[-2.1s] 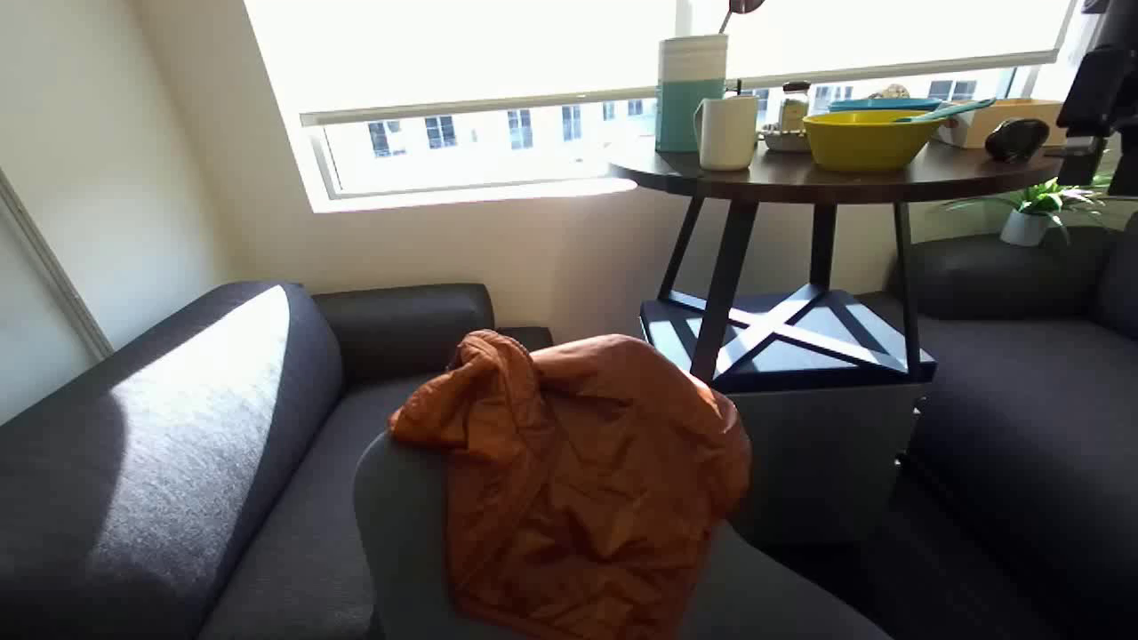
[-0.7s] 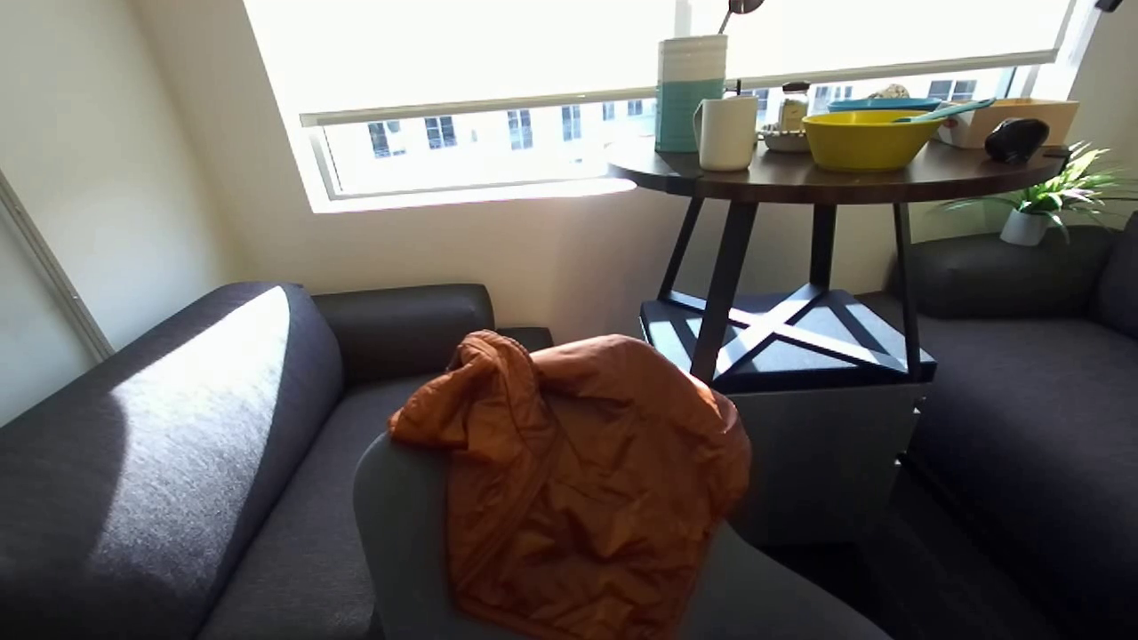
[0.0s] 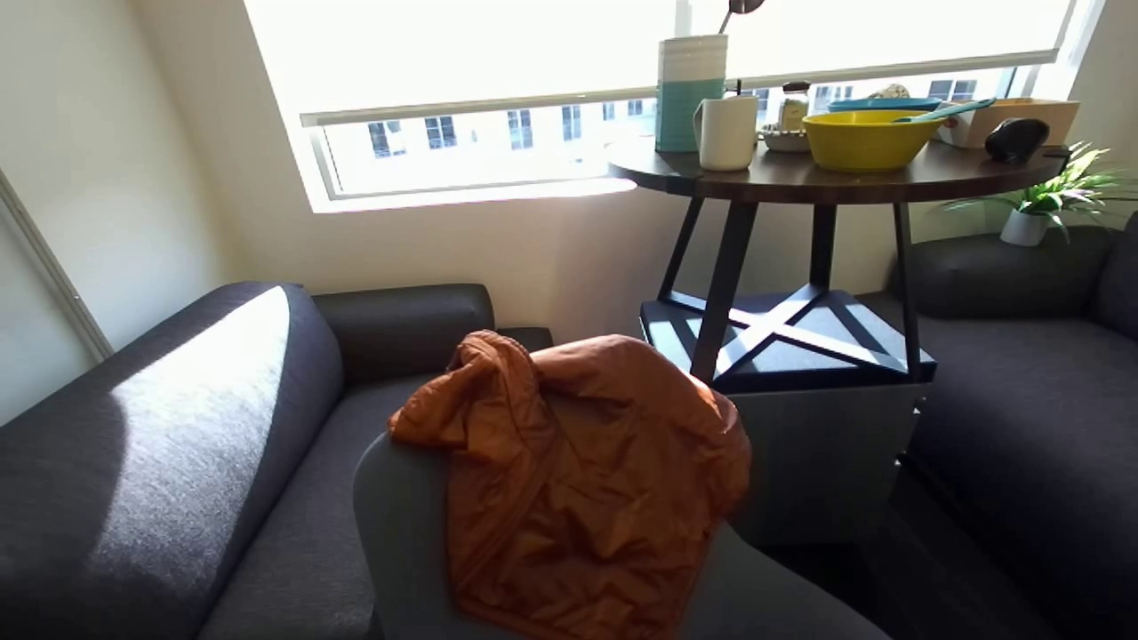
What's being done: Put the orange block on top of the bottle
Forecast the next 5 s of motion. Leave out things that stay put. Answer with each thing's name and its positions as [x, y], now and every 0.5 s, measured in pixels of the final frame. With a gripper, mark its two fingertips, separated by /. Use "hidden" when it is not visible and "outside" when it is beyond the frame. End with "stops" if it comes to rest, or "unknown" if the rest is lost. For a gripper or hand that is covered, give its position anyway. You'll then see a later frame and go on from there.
gripper: outside outside [1098, 13]/[1022, 18] [1082, 80]/[1010, 81] [1074, 81]/[1003, 83] [1051, 87]/[983, 90] [1036, 110]/[970, 115] [1041, 121]/[975, 125] [1012, 129]/[973, 131] [994, 129]/[991, 129] [1004, 120]/[990, 120]

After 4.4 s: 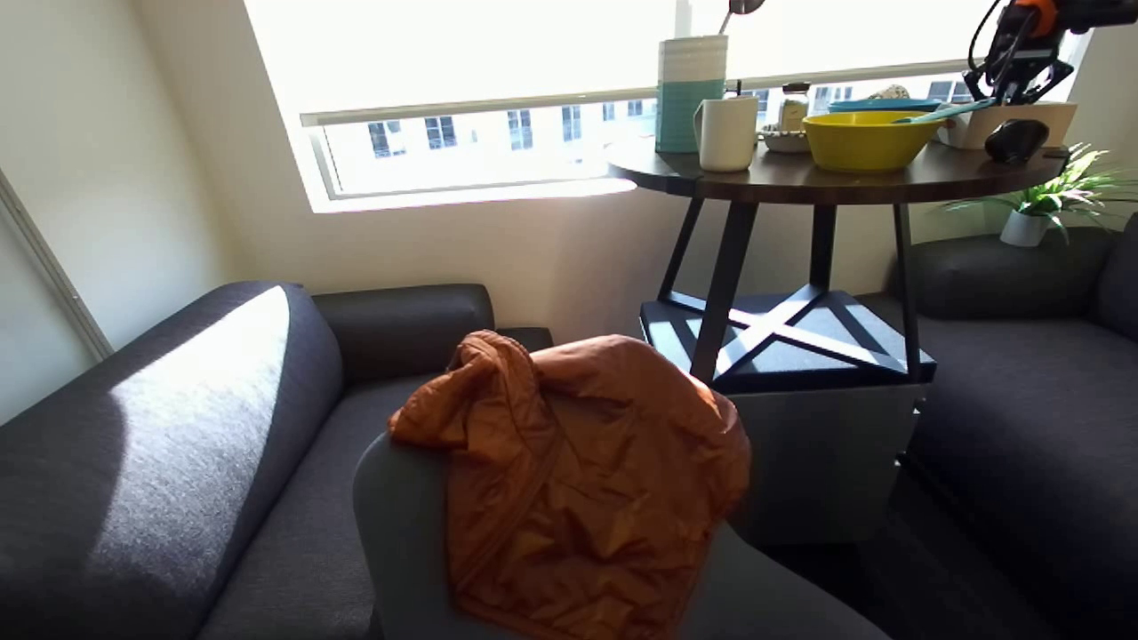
gripper: [997, 130]/[988, 131] [998, 122]/[991, 122] [1035, 101]/[990, 100] [1061, 98]/[990, 95] [1082, 75]/[1011, 74] [1052, 75]/[995, 72] [1023, 83]/[986, 75] [1023, 97]/[978, 89] [1022, 110]/[974, 102] [1018, 129]/[972, 121] [1017, 130]/[986, 125]

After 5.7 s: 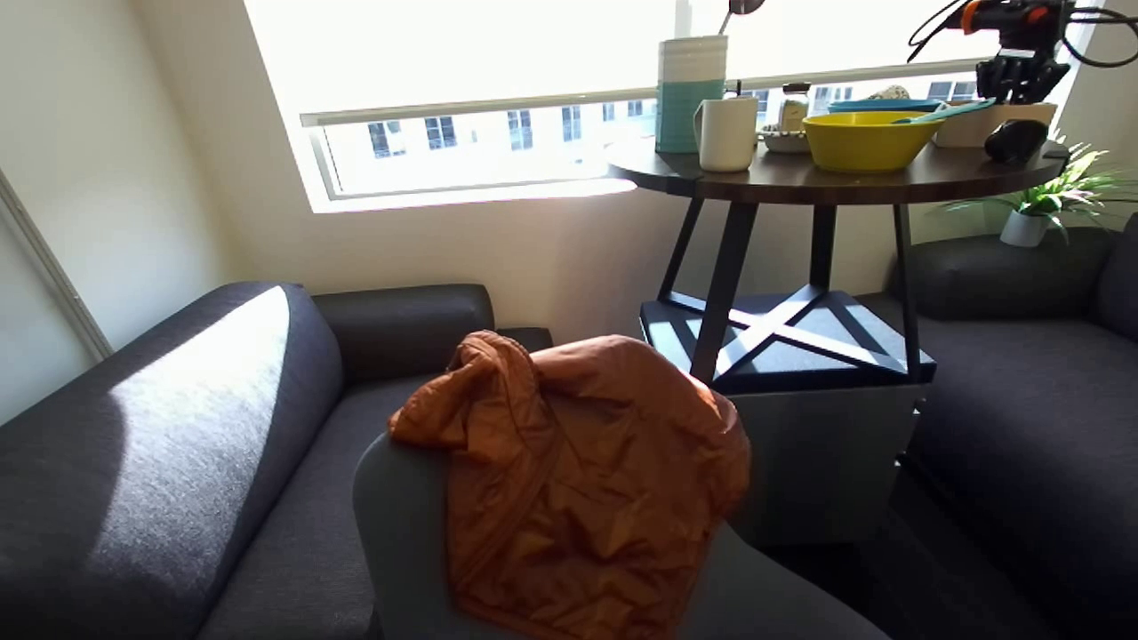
orange block: hidden [1015, 71] [984, 27] [947, 9] [922, 8] [856, 6] [819, 30] [810, 54] [807, 63] stops
gripper: [1007, 129]/[991, 126] [1027, 77]/[1011, 74] [997, 29]/[977, 25] [961, 12]/[938, 8] [937, 12]/[914, 8] outside [828, 32]/[808, 31] [817, 59]/[797, 58] [818, 61]/[799, 60] [814, 66]/[794, 66] [813, 69]/[793, 69]

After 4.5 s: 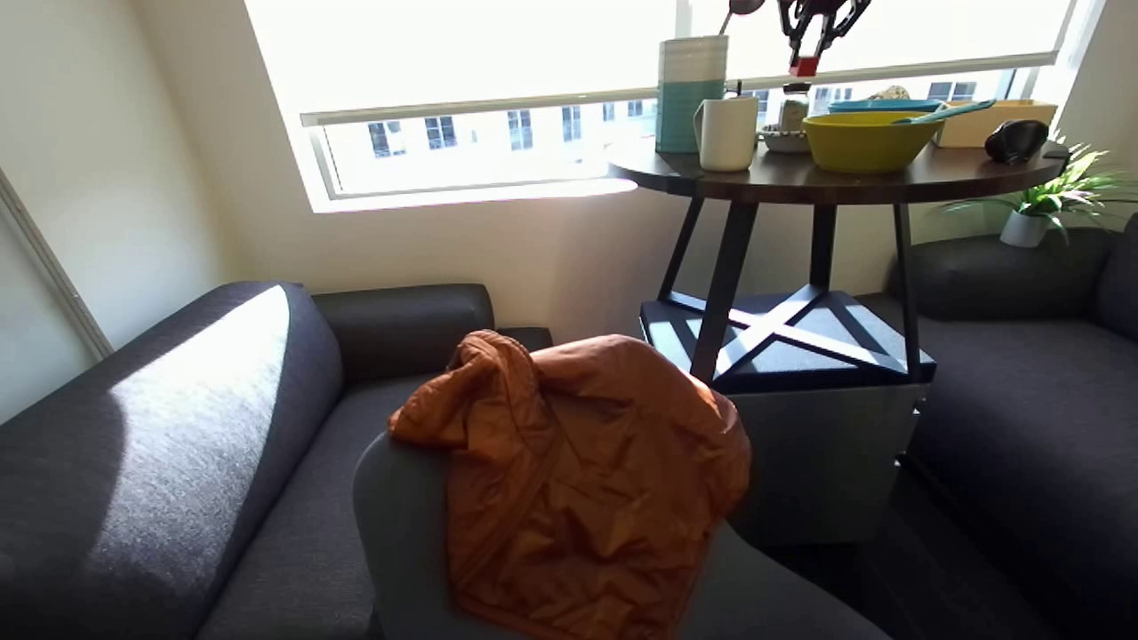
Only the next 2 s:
gripper: [814, 66]/[794, 65] [813, 69]/[793, 68] [812, 71]/[793, 71] [819, 68]/[786, 67] [839, 32]/[784, 30]

